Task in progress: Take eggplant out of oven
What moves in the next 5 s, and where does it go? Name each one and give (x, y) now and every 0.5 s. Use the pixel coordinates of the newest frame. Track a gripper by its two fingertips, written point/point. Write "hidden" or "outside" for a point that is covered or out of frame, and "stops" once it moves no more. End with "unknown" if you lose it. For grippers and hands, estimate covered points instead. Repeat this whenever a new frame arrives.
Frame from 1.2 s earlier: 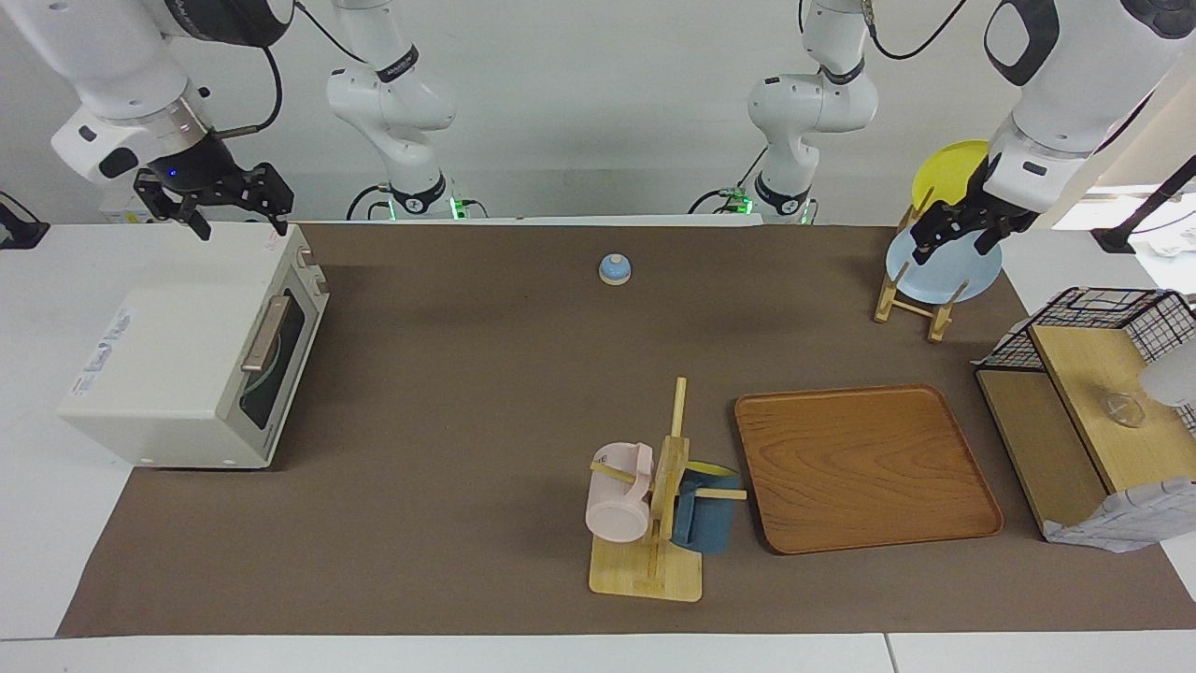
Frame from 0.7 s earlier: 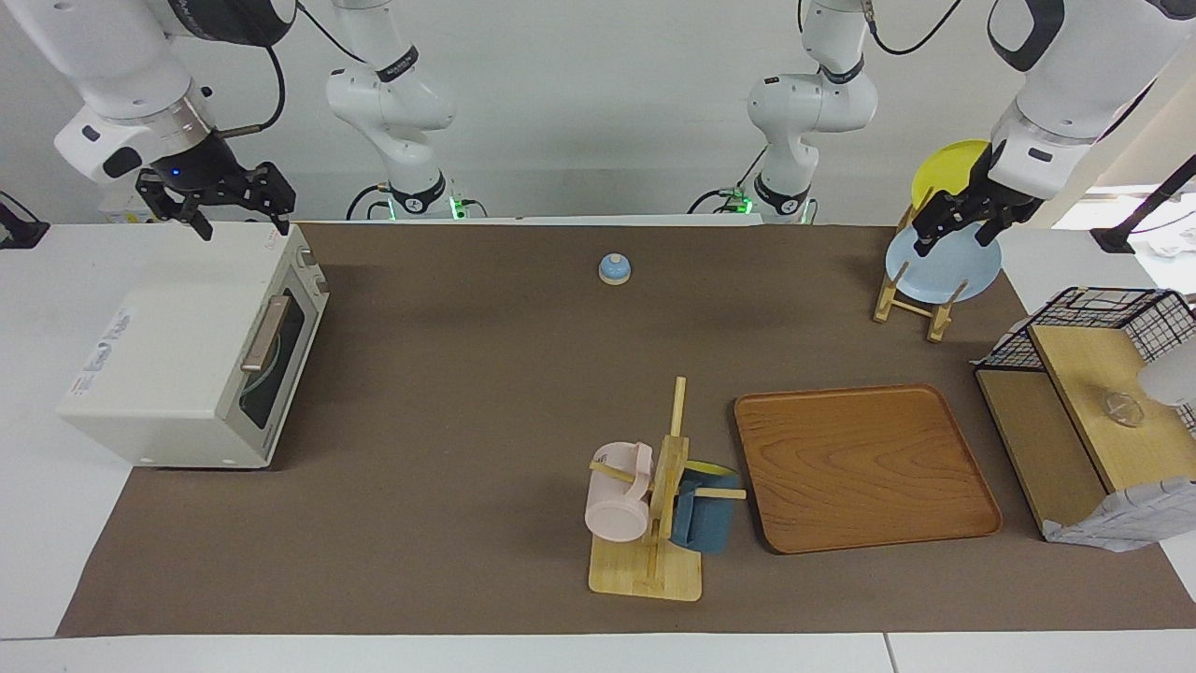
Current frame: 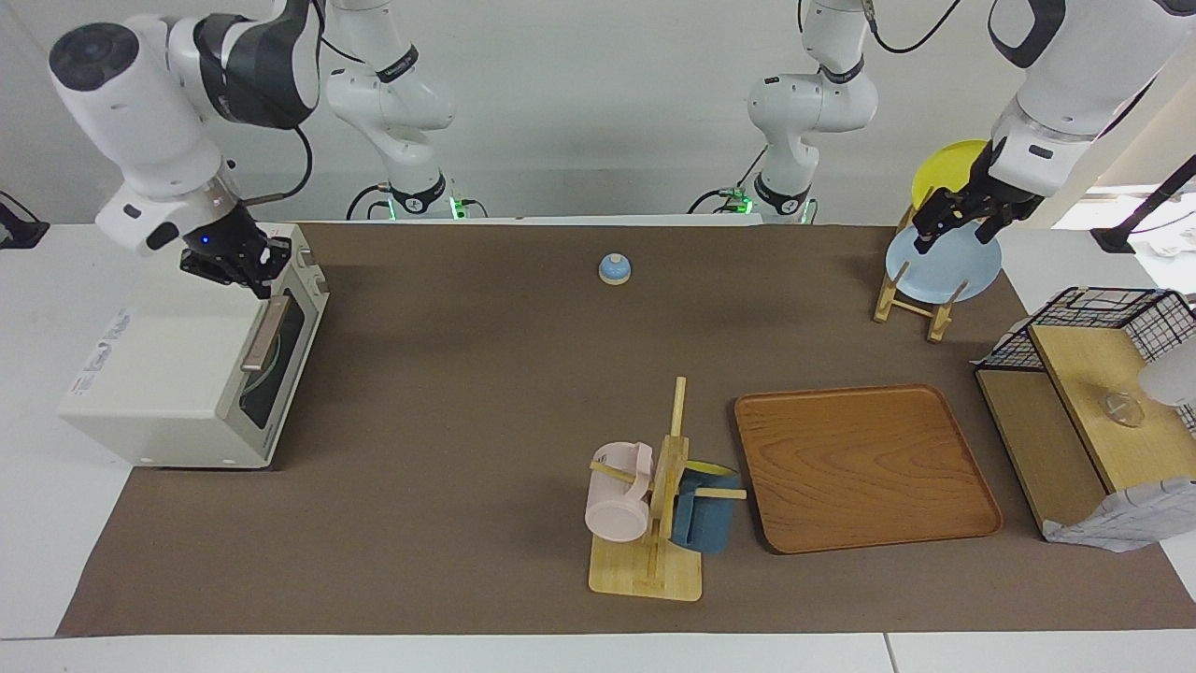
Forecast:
toaster oven door: (273, 361) (274, 362) (303, 372) (335, 383) stops
pale green plate: hidden hidden hidden (269, 359) (275, 361) (277, 363) (292, 366) (437, 361) (593, 361) (605, 368) (605, 368)
dark eggplant: hidden hidden hidden (256, 367) (261, 369) (262, 371) (279, 373) (429, 367) (588, 364) (600, 370) (600, 370)
robot's left gripper: (924, 248)/(981, 238) (924, 248)/(980, 237) (924, 247)/(980, 237) (924, 247)/(980, 237) (924, 247)/(980, 237) (924, 247)/(980, 237) (924, 247)/(980, 237) (924, 247)/(980, 236) (924, 247)/(980, 236) (847, 238)/(903, 231) (631, 311)/(675, 299)
robot's right gripper: (267, 307)/(268, 307) (266, 330)/(267, 330) (340, 353)/(340, 353) (391, 400)/(392, 400) (376, 390)/(408, 386) (308, 358)/(342, 357) (329, 365)/(335, 365) (503, 343)/(505, 343) (653, 368)/(661, 369) (544, 379)/(571, 381) (408, 391)/(410, 391)

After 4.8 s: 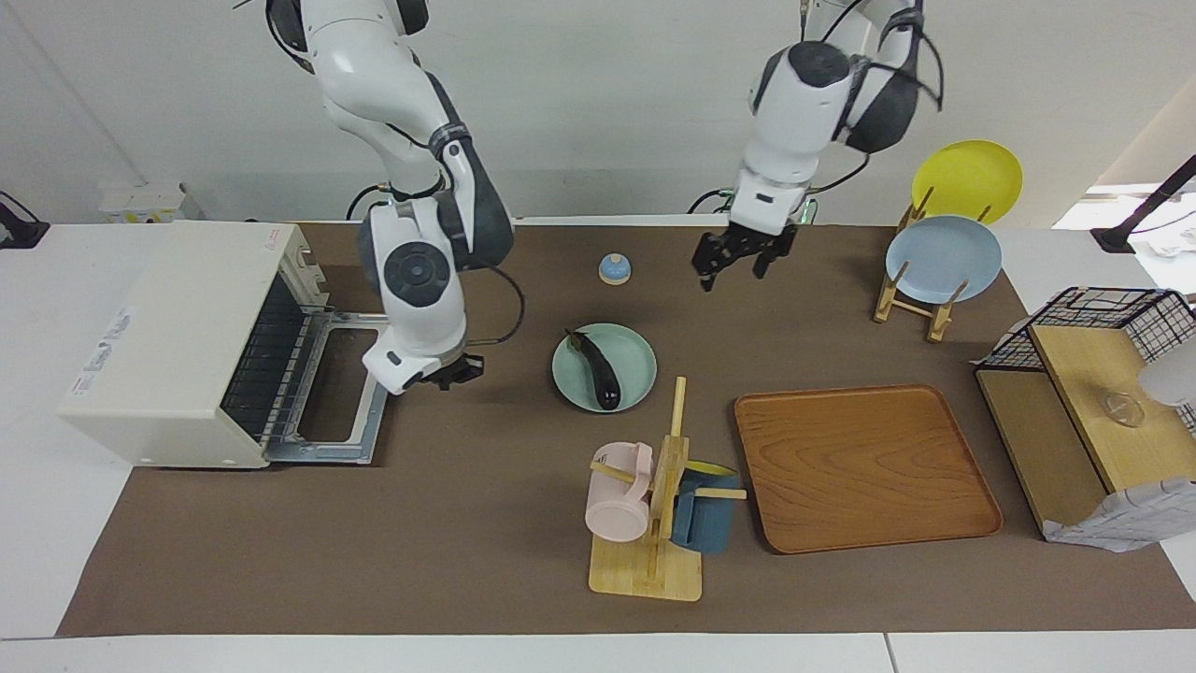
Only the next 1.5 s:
toaster oven door: (338, 387) (338, 387) (300, 376) (277, 365)
dark eggplant: (600, 370) (600, 370) (602, 371) (714, 393)
robot's left gripper: (706, 290)/(753, 277) (582, 346)/(622, 334) (588, 360)/(599, 356) (649, 366)/(659, 360)
robot's right gripper: (439, 386)/(442, 386) (393, 389)/(395, 389) (361, 363)/(363, 362) (264, 305)/(297, 301)

